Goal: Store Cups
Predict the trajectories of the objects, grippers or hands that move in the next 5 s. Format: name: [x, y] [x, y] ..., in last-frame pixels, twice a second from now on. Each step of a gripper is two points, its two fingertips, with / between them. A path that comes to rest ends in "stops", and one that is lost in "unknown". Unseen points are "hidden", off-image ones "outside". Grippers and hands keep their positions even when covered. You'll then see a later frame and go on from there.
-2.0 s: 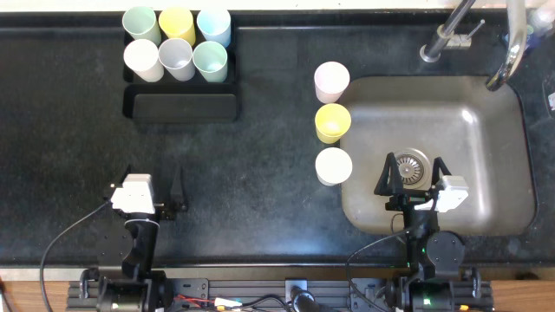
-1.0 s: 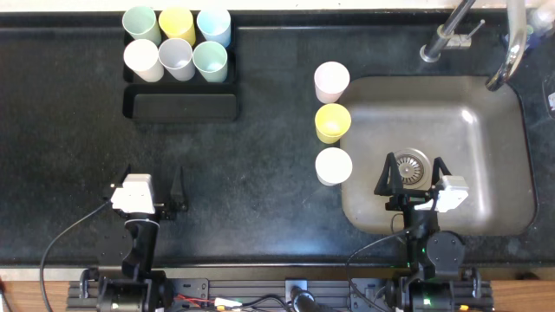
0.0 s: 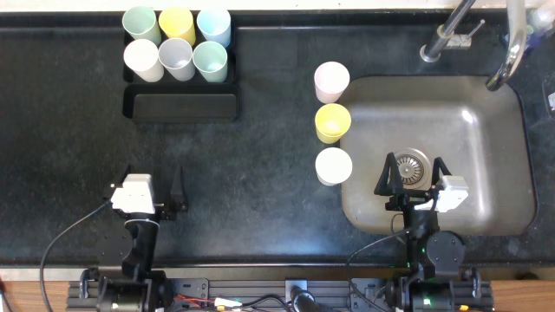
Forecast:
pink cup: [331, 81] [331, 81] [331, 81] [331, 81] [331, 81] [331, 81] [328, 79] [292, 78] [210, 83] [128, 89] [135, 89]
left gripper: [129, 165]/[179, 165] [149, 113]/[192, 116] [170, 62]/[205, 68] [215, 48]/[243, 55] [276, 59]/[298, 66] [314, 68]/[327, 74] [313, 71]/[319, 75] [278, 71]/[283, 76] [196, 76]/[202, 81] [114, 81]/[121, 86] [120, 79]/[126, 84]

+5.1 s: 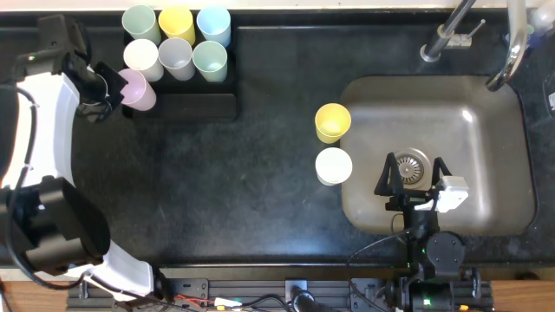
yellow cup: [332, 123] [332, 123] [332, 123] [332, 123] [332, 123] [327, 122] [291, 115] [190, 89] [173, 88] [176, 92] [178, 94]
left gripper: [121, 79]/[127, 83] [128, 81]/[134, 85] [134, 68]/[153, 81] [310, 95]/[326, 118] [318, 113]/[333, 128] [318, 122]/[325, 129] [281, 112]/[287, 117] [182, 84]/[187, 89] [164, 84]/[170, 89] [168, 86]/[174, 91] [168, 81]/[178, 89]

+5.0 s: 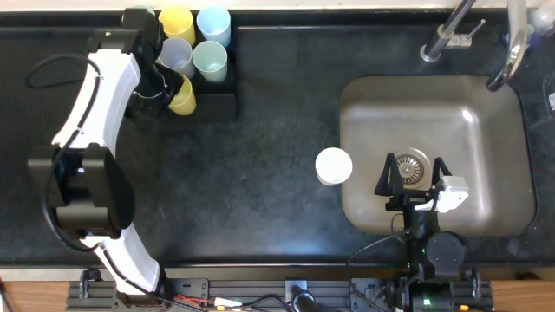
left gripper: [168, 81]/[178, 89] [134, 56]/[158, 82] [109, 137]/[153, 135] [125, 156]/[178, 157] [130, 159]/[180, 161] stops
right gripper: [391, 153]/[438, 158] [391, 153]/[438, 158] [391, 153]/[438, 158] [391, 153]/[438, 158] [391, 153]/[438, 158] [391, 153]/[438, 158] [391, 153]/[438, 158] [388, 154]/[435, 157] [370, 156]/[409, 153] [347, 159]/[377, 148] [336, 161]/[358, 147]

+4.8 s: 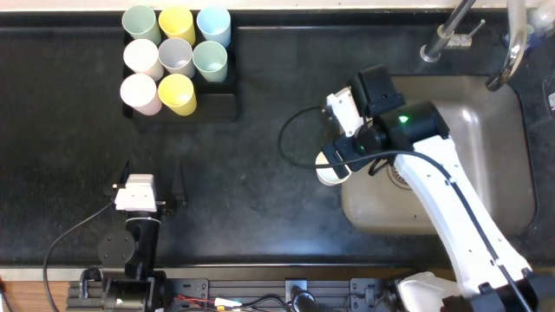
white cup: [333, 166] [333, 166] [333, 166] [315, 151] [254, 78] [214, 94] [215, 95] stops
right gripper: [334, 160]/[358, 146] [339, 162]/[359, 150] [342, 158]/[349, 153] [323, 143]/[329, 139] [260, 75]/[266, 70] [214, 89]/[219, 85] [215, 91]/[221, 88] [217, 93]/[222, 90] [219, 96]/[224, 92] [214, 100]/[229, 91] [209, 92]/[229, 80]

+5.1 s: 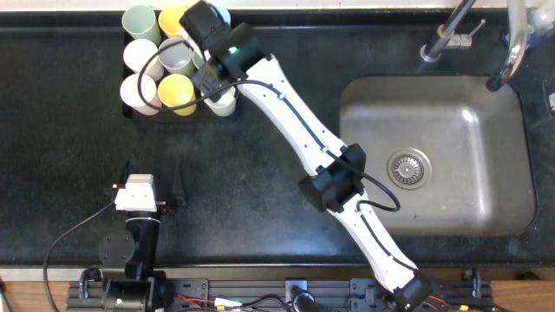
right gripper: [208, 89]/[229, 77] [279, 91]/[313, 88] [350, 92]/[397, 99] [421, 94]/[480, 110] [415, 131]/[469, 148] [424, 152]/[477, 172] [425, 159]/[478, 179] [421, 149]/[472, 168] [388, 153]/[436, 158] [382, 154]/[428, 156] [382, 154]/[428, 156]

